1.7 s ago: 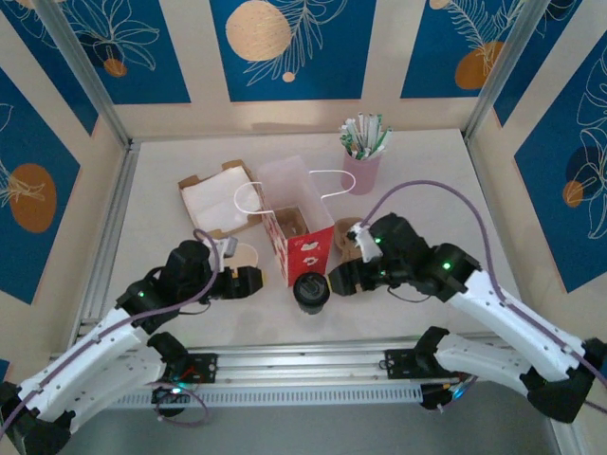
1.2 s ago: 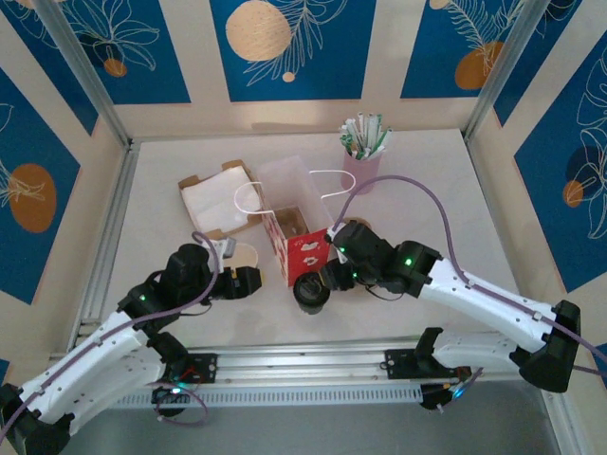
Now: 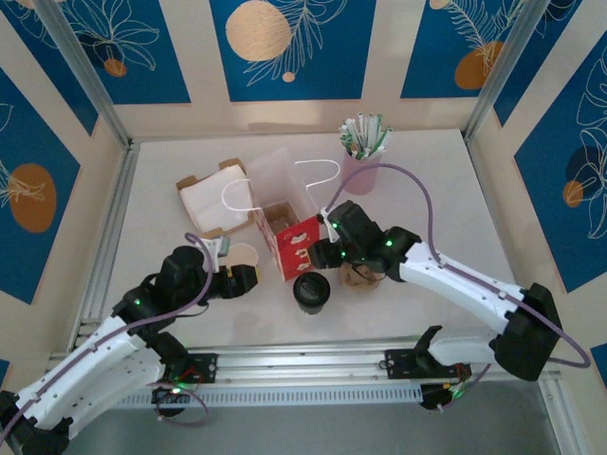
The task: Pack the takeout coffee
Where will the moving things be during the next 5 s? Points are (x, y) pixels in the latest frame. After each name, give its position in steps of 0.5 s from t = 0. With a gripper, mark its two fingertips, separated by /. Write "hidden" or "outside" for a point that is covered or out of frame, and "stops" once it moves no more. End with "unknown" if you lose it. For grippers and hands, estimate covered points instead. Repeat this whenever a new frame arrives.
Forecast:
black lidded coffee cup: (311, 293) (311, 293) (311, 293) (311, 293) (311, 293) (319, 297) (331, 301) (340, 304) stops
robot's left gripper: (245, 274)/(259, 273) (241, 273)/(257, 272) (237, 276)/(253, 274) (237, 276)/(252, 274) (236, 276)/(251, 274) (235, 277)/(251, 276) (235, 276)/(251, 275) (235, 281)/(255, 280) (232, 285)/(254, 285) stops
robot's right gripper: (313, 253)/(328, 246) (311, 284)/(336, 269) (305, 300)/(333, 278) (303, 300)/(330, 277) (301, 296)/(324, 277) (304, 298)/(325, 279) (327, 306)/(352, 291) (331, 307)/(360, 292) (325, 307)/(355, 292) stops

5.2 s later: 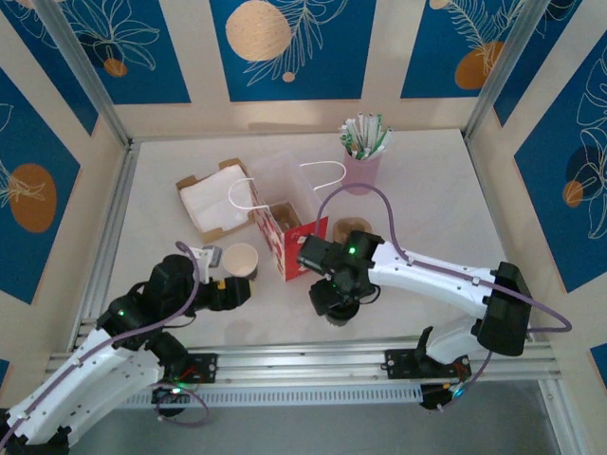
red patterned paper bag: (288, 215) (288, 215) (288, 215) (288, 215) (288, 215) (289, 215) (291, 215) (302, 224) (310, 233) (313, 240) (313, 244)
black lidded coffee cup: (340, 304) (340, 304) (340, 304) (341, 304) (341, 303) (342, 298) (344, 288) (340, 269) (337, 248) (337, 234) (334, 233)
brown cardboard cup carrier: (288, 233) (288, 233) (288, 233) (288, 233) (288, 233) (289, 233) (290, 233) (300, 242) (307, 250) (310, 255) (310, 259)
robot's left gripper: (231, 285)/(252, 285) (231, 285)/(252, 285) (231, 285)/(252, 285) (208, 269)/(236, 268) (202, 219)/(221, 211) (227, 165)/(240, 160) (261, 163)/(273, 160) (274, 178)/(286, 176) (280, 189)/(292, 187) (285, 194)/(296, 193) (282, 196)/(294, 195)
robot's right gripper: (325, 305)/(355, 292) (326, 307)/(355, 294) (329, 306)/(354, 295) (331, 306)/(354, 295) (334, 304)/(357, 294) (333, 298)/(356, 288) (338, 287)/(362, 276) (345, 267)/(368, 256) (342, 244)/(366, 234) (345, 230)/(370, 222) (334, 230)/(359, 220)

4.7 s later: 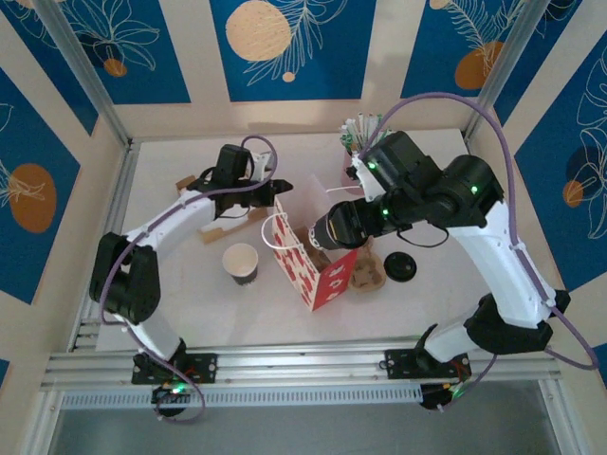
red patterned paper bag: (314, 243) (313, 246) (311, 249) (310, 251) (310, 253) (309, 254) (310, 255) (311, 257) (315, 264) stops
black lidded coffee cup: (337, 229) (333, 236) (329, 242) (326, 248) (325, 251) (324, 255) (322, 259) (321, 266) stops
brown cardboard cup carrier: (311, 258) (310, 260) (308, 262) (307, 264) (307, 264) (307, 264) (308, 264) (309, 267) (312, 272) stops
robot's left gripper: (284, 196)/(295, 194) (281, 197)/(294, 195) (272, 197)/(290, 194) (258, 199)/(282, 195) (244, 206)/(264, 201) (243, 231)/(255, 229) (252, 239)/(264, 236) (252, 233)/(264, 231) (237, 202)/(249, 198) (266, 190)/(277, 186) (277, 202)/(287, 199)
robot's right gripper: (340, 229)/(365, 220) (332, 232)/(357, 222) (324, 239)/(349, 228) (319, 246)/(343, 235) (318, 252)/(341, 239) (317, 256)/(339, 242) (314, 265)/(336, 250) (312, 272)/(333, 256) stops

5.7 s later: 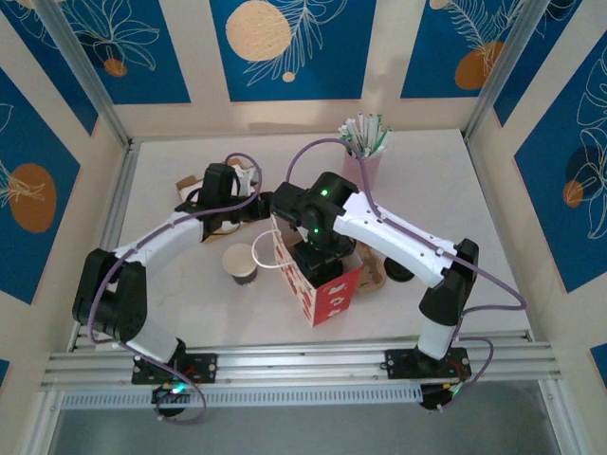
robot's left gripper: (275, 208)/(285, 205) (274, 207)/(284, 205) (274, 207)/(284, 205) (274, 207)/(284, 205) (272, 209)/(283, 206) (263, 205)/(278, 202) (232, 202)/(258, 196) (217, 223)/(244, 221) (222, 221)/(246, 222) stops
robot's right gripper: (314, 272)/(335, 259) (314, 272)/(336, 259) (314, 277)/(336, 264) (318, 281)/(339, 268) stops

